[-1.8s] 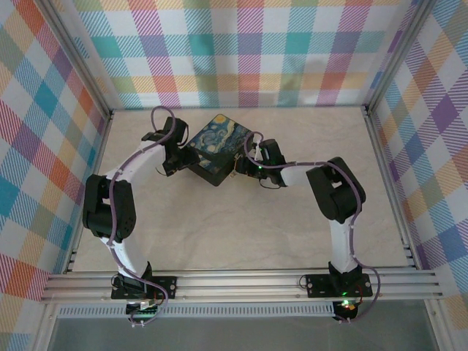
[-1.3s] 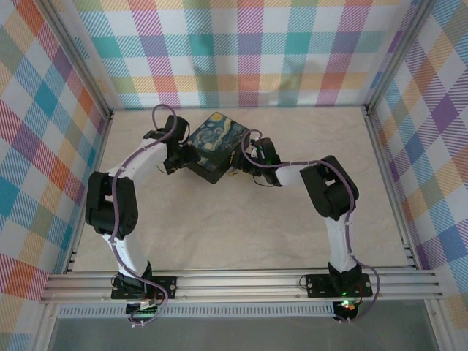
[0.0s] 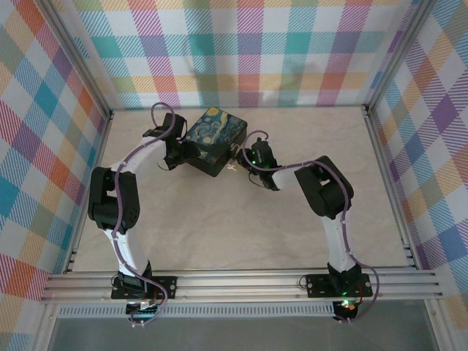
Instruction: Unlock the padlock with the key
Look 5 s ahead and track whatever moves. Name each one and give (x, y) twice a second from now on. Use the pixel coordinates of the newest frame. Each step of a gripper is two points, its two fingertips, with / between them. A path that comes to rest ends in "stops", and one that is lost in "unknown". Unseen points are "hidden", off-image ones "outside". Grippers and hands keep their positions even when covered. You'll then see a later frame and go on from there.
robot's right gripper: (240, 153)/(242, 155) (239, 150)/(245, 152) (240, 144)/(244, 145) (238, 149)/(242, 150) (236, 149)/(240, 150) (236, 146)/(237, 147) (237, 141)/(239, 143) (236, 147)/(238, 149) (233, 141)/(236, 143) (235, 149)/(238, 151) (232, 144)/(234, 146)

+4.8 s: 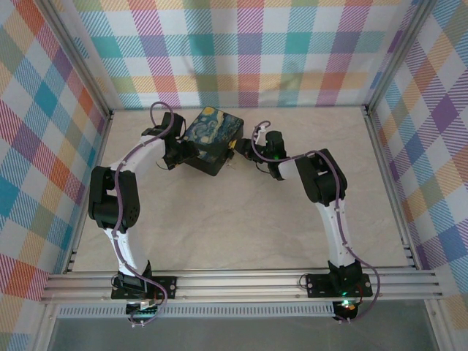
Starry Night tin box: (211, 140) (208, 140) (205, 140) (201, 140) stops
small black padlock: (230, 152) (228, 154) (224, 155) (218, 157) (215, 158) (215, 158) (215, 156) (216, 153) (217, 152) stops
small silver keys: (229, 162) (226, 163) (223, 164) (218, 166) stops
robot's left gripper: (177, 164)/(193, 156) (176, 164)/(192, 156) (163, 161)/(178, 154) (156, 160)/(172, 152) (156, 160)/(172, 152) (157, 160)/(172, 152) (157, 160)/(172, 152) (157, 159)/(172, 151) (158, 159)/(173, 151) (160, 160)/(174, 152) (162, 162)/(177, 153)
robot's right gripper: (232, 144)/(235, 146) (232, 144)/(234, 146) (234, 150)/(238, 152) (222, 156)/(227, 156) (220, 155)/(224, 156) (217, 153)/(220, 154) (216, 151)/(217, 151) (220, 148)/(220, 148) (222, 147)/(222, 147) (221, 149)/(221, 149) (222, 152)/(222, 152)

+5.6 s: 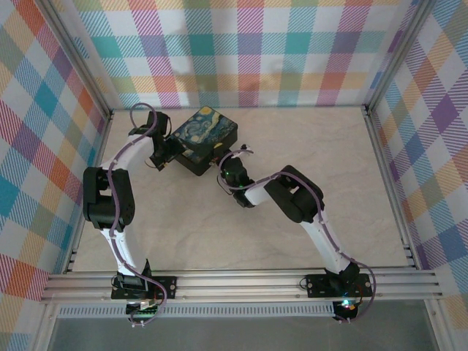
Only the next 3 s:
small black padlock: (220, 157) (238, 155) stops
small silver keys: (214, 163) (228, 161) stops
robot's left gripper: (167, 164)/(181, 154) (168, 167)/(182, 156) (159, 165)/(180, 154) (140, 174)/(166, 169) (148, 178)/(172, 176) stops
robot's right gripper: (219, 145)/(219, 145) (240, 144)/(241, 146) (233, 149)/(251, 151) (292, 162)/(314, 163) (311, 181)/(335, 182) (305, 176)/(329, 174) (307, 167)/(331, 166)

